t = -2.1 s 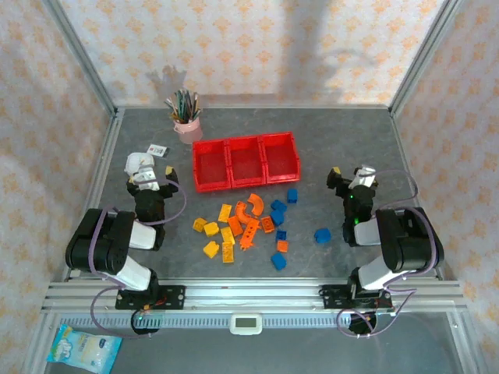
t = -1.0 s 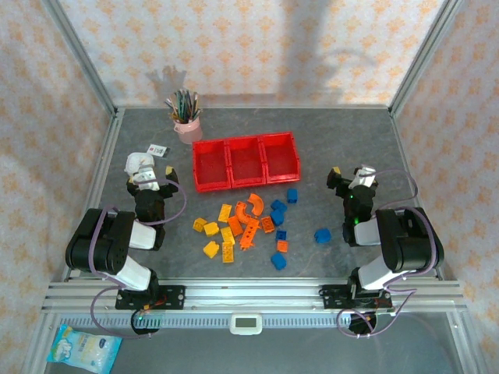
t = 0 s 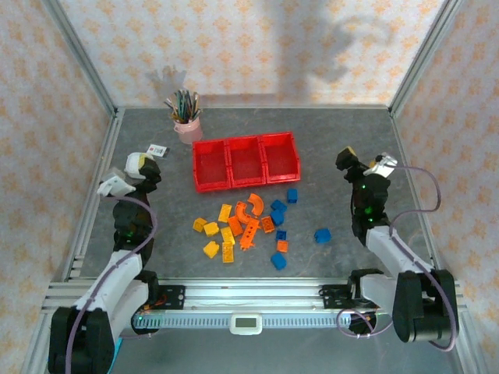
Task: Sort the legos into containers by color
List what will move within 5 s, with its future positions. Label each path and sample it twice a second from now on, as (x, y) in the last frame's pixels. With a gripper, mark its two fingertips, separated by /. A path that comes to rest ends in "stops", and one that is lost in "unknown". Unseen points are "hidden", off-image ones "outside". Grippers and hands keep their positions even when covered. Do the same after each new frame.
robot's left gripper: (117, 170)/(142, 156) (135, 177)/(155, 162) (185, 197)/(208, 191) (230, 204)/(252, 203) (248, 205)/(268, 204) (249, 205)/(267, 205) (251, 204)/(266, 204) (252, 204)/(262, 205) (256, 203)/(265, 203) (236, 176)/(245, 175) (204, 158)/(212, 156)
robot's right gripper: (349, 149)/(371, 162) (325, 161)/(344, 174) (290, 186)/(312, 194) (279, 205)/(303, 209) (286, 206)/(309, 212) (286, 207)/(309, 213) (286, 207)/(309, 213) (286, 208)/(309, 213) (286, 205)/(309, 210) (276, 193)/(298, 197) (257, 178)/(278, 182)

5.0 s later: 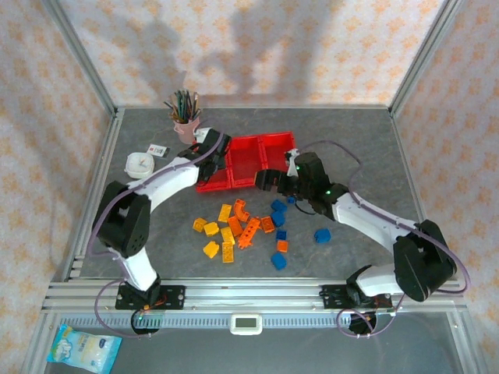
orange arch lego: (241, 210) (241, 210) (241, 210) (241, 210) (241, 210) (241, 211) (242, 211) (241, 210) (235, 201) (216, 173) (212, 160)
robot's left gripper: (204, 158)/(212, 156) (201, 149)/(217, 148) (210, 169)/(228, 168) (232, 197)/(249, 199) (233, 195)/(250, 199) (236, 198)/(248, 201) (235, 198)/(248, 201) (236, 199)/(245, 201) (232, 185)/(242, 187) (200, 157)/(209, 155) (196, 146)/(207, 144)
robot's right gripper: (257, 178)/(278, 182) (255, 172)/(276, 176) (263, 179)/(285, 183) (269, 201)/(291, 205) (268, 201)/(290, 205) (268, 202)/(290, 205) (269, 201)/(291, 205) (269, 201)/(291, 205) (270, 197)/(292, 200) (257, 186)/(279, 188) (254, 182)/(276, 185)

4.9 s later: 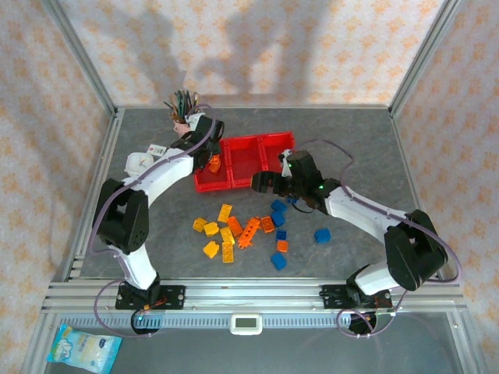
orange arch lego: (213, 158) (206, 166) hidden (202, 171) (202, 171) (202, 171) (202, 171) (202, 171) hidden (202, 169) (202, 169)
long orange lego plate: (249, 233) (249, 233) (249, 233) (249, 233) (249, 233) (249, 233) (250, 235) (248, 228) hidden (214, 162) (214, 162)
robot's left gripper: (198, 143)/(207, 141) (195, 143)/(210, 140) (215, 174)/(232, 173) (233, 212)/(250, 212) (247, 220)/(262, 225) (245, 225)/(260, 231) (245, 229)/(256, 232) (246, 222)/(253, 224) (209, 169)/(216, 169) (201, 149)/(212, 148) (202, 146)/(216, 143)
robot's right gripper: (254, 182)/(276, 185) (254, 180)/(276, 183) (261, 193)/(283, 195) (270, 209)/(292, 211) (282, 211)/(303, 216) (282, 211)/(303, 216) (282, 211)/(303, 216) (280, 206)/(301, 210) (267, 183)/(286, 188) (262, 175)/(281, 180) (263, 174)/(282, 179)

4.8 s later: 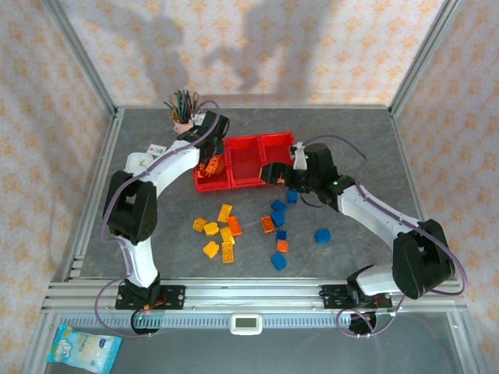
robot's left gripper: (200, 146)/(213, 143) (228, 177)/(244, 176) (248, 213)/(270, 213) (255, 219)/(278, 222) (254, 219)/(275, 221) (246, 223)/(266, 225) (248, 224)/(267, 225) (244, 223)/(259, 224) (245, 225)/(261, 226) (251, 224)/(260, 225) (232, 193)/(241, 192)
robot's right gripper: (261, 174)/(280, 179) (272, 188)/(292, 194) (291, 194)/(310, 203) (291, 195)/(311, 204) (291, 196)/(311, 205) (291, 196)/(311, 205) (290, 196)/(310, 205) (290, 197)/(310, 205) (290, 197)/(309, 205) (289, 197)/(309, 205) (280, 192)/(299, 198)

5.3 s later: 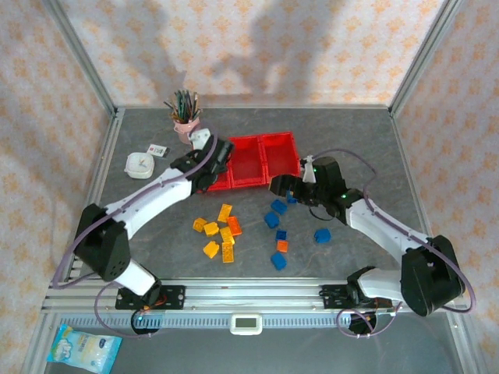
robot's left gripper: (204, 160)/(212, 157) (199, 153)/(215, 150) (218, 180)/(236, 179) (226, 216)/(244, 215) (227, 222)/(243, 222) (236, 217)/(251, 217) (227, 223)/(243, 222) (229, 223)/(244, 223) (236, 221)/(242, 221) (233, 205)/(236, 205) (206, 145)/(209, 144)
robot's right gripper: (271, 185)/(290, 192) (271, 182)/(290, 188) (273, 195)/(294, 199) (274, 206)/(296, 210) (275, 206)/(296, 209) (283, 204)/(303, 210) (282, 205)/(303, 211) (283, 205)/(303, 211) (283, 205)/(303, 211) (281, 200)/(300, 205) (263, 180)/(282, 185)

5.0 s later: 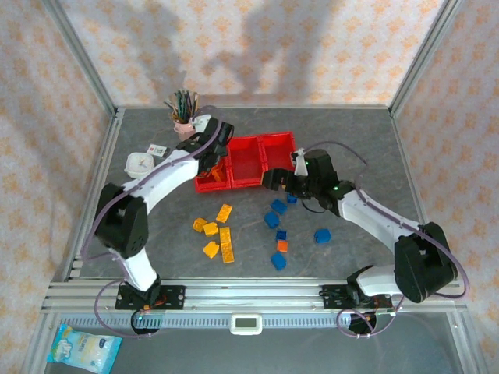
robot's left gripper: (206, 145)/(209, 144) (203, 149)/(214, 147) (240, 177)/(257, 177) (265, 229)/(285, 235) (273, 238)/(292, 244) (274, 242)/(291, 248) (275, 243)/(285, 245) (274, 231)/(283, 233) (211, 173)/(221, 172) (200, 154)/(214, 152) (208, 164)/(226, 162)
robot's right gripper: (263, 180)/(282, 185) (265, 173)/(285, 179) (287, 184)/(309, 192) (301, 206)/(324, 218) (304, 207)/(326, 220) (304, 208)/(326, 221) (303, 207)/(324, 219) (300, 204)/(321, 215) (266, 187)/(287, 192) (261, 178)/(283, 184) (267, 190)/(292, 194)

